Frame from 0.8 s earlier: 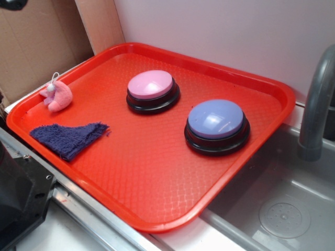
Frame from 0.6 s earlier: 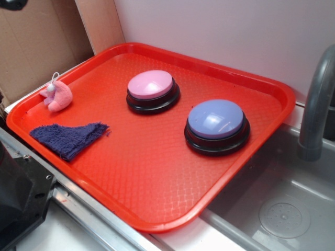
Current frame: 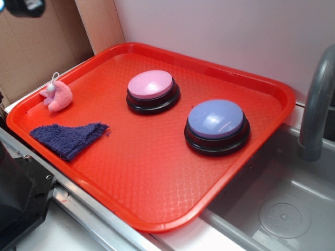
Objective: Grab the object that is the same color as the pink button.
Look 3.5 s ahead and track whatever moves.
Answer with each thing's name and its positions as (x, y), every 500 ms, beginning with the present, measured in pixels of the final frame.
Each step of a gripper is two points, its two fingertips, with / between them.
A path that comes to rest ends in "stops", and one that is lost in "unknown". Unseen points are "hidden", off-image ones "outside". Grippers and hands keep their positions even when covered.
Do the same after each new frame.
pink plush toy: (57, 96) (57, 96) (57, 96) (57, 96) (58, 96) (61, 97) (54, 64) (64, 29)
robot's right gripper: (0, 16)/(35, 16) (21, 42)/(62, 32) (41, 77)/(77, 67) (40, 94)/(75, 86) (48, 101)/(83, 95) (58, 102)/(80, 98) (54, 69)/(74, 67) (64, 34)/(85, 33)

